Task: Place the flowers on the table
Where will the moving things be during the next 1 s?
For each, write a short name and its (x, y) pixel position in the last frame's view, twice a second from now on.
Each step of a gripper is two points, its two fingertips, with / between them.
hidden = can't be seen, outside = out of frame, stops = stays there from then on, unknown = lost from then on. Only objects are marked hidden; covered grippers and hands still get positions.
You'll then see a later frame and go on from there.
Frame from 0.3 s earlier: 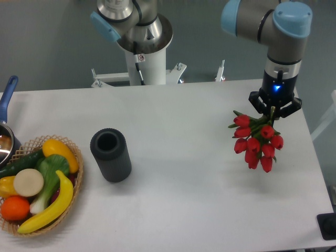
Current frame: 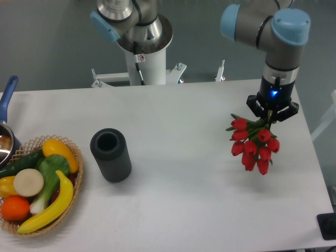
red tulip bouquet: (255, 141) (241, 153) (216, 154)
black robot gripper: (267, 122)/(272, 123) (254, 135)/(260, 136) (238, 139)/(264, 145)

